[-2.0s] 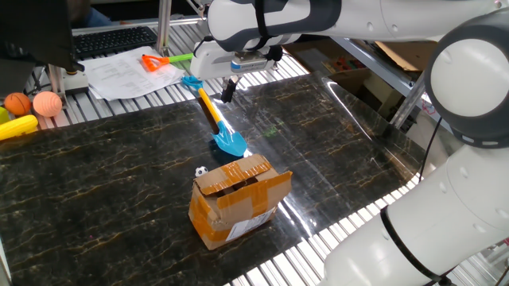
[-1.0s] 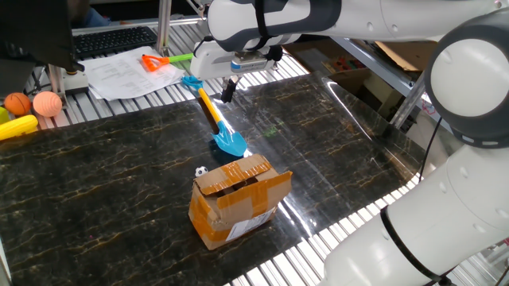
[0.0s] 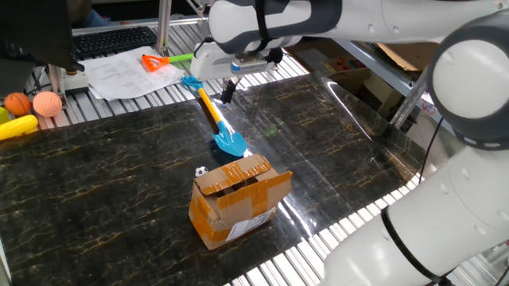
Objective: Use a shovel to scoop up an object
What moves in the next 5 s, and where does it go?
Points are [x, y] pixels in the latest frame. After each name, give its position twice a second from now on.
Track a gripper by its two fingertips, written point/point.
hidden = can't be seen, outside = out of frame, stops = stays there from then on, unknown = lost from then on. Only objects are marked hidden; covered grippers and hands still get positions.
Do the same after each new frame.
gripper: [226, 102]/[226, 102] [220, 94]/[220, 94] [214, 84]/[214, 84] [214, 85]/[214, 85] [214, 85]/[214, 85] [215, 85]/[215, 85] [215, 85]/[215, 85] [215, 85]/[215, 85] [215, 87]/[215, 87] [215, 89]/[215, 89] [212, 91]/[212, 91]

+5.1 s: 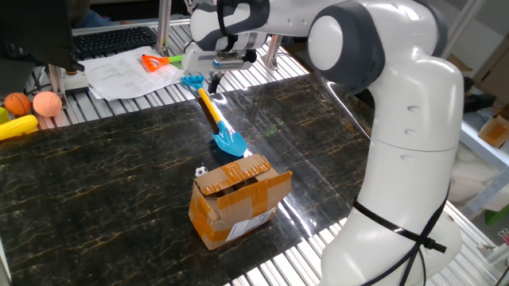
gripper: [211, 93]/[211, 93] [212, 96]/[212, 96] [212, 102]/[212, 102] [215, 108]/[215, 108] [214, 109]/[214, 109] [213, 104]/[213, 104] [212, 104]/[212, 104] [212, 104]/[212, 104] [212, 104]/[212, 104] [218, 104]/[206, 105] [223, 106]/[200, 107]

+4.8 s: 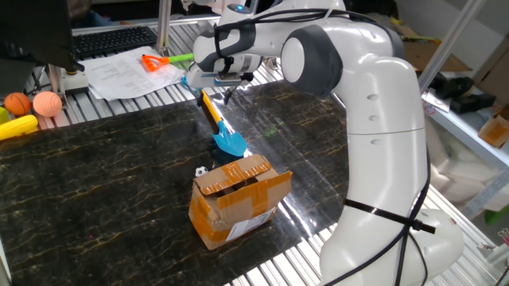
blue and yellow toy shovel: [216, 118] [216, 118] [216, 118] [216, 118] [216, 118] [216, 118] [217, 118] [217, 118] [217, 118] [218, 114] [219, 105]
gripper: [223, 104]/[200, 106] [222, 106]/[200, 108] [222, 108]/[199, 110] [222, 110]/[199, 112] [221, 111]/[199, 114] [222, 111]/[199, 114] [222, 111]/[199, 114] [222, 111]/[199, 114] [222, 111]/[199, 114] [213, 109]/[209, 110] [216, 99]/[212, 99]

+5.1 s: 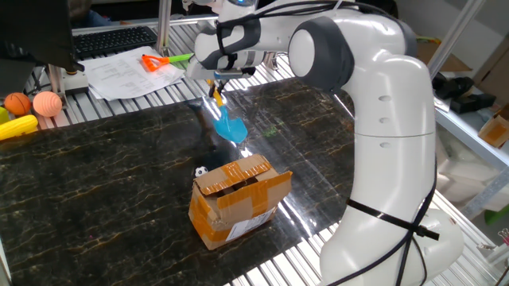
blue and yellow toy shovel: [220, 103] [210, 101] [200, 101] [196, 102] [189, 104] [187, 106] [185, 107] [184, 108] [184, 109] stops
gripper: [216, 97]/[212, 97] [211, 92]/[207, 92] [202, 90]/[198, 90] [197, 90]/[193, 90] [189, 90]/[185, 90] [186, 93]/[181, 92] [185, 94]/[181, 93] [184, 93]/[180, 93] [184, 95]/[180, 94] stops

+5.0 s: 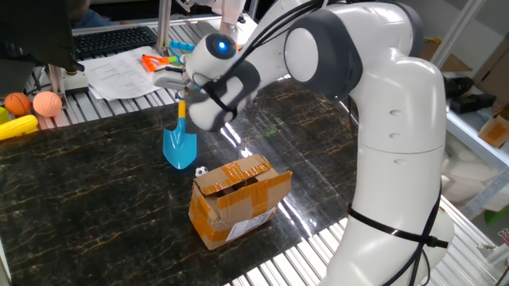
blue and yellow toy shovel: [181, 112] [181, 114] [183, 117] [185, 122] [187, 127] [187, 130] [190, 134] [195, 139] [196, 141] stops
gripper: [183, 98]/[179, 97] [182, 100]/[178, 100] [182, 102]/[178, 101] [184, 107]/[180, 107] [185, 113]/[180, 113] [185, 115]/[180, 115] [187, 119]/[183, 119] [189, 121]/[184, 122] [192, 127]/[188, 128] [192, 130]/[188, 130] [191, 131]/[187, 132]

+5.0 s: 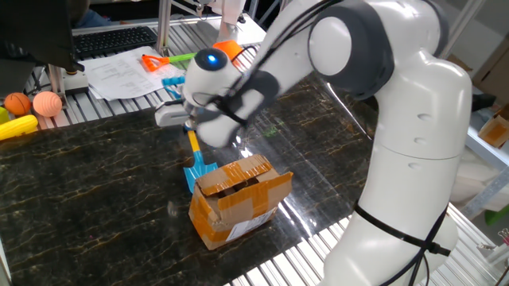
blue and yellow toy shovel: [195, 145] [192, 144] [192, 143] [192, 144] [192, 145] [190, 141] [188, 138] [187, 135] [186, 124] [183, 111] [182, 103]
small soccer ball: hidden hidden hidden hidden hidden hidden [200, 172] [195, 166] [189, 149] [188, 138] [193, 129]
gripper: [191, 132]/[187, 132] [189, 132]/[185, 133] [189, 132]/[185, 133] [189, 135]/[185, 136] [189, 135]/[185, 136] [187, 134]/[183, 135] [185, 132]/[181, 133] [185, 130]/[181, 131] [184, 125]/[180, 126] [181, 103]/[177, 104] [181, 94]/[177, 95]

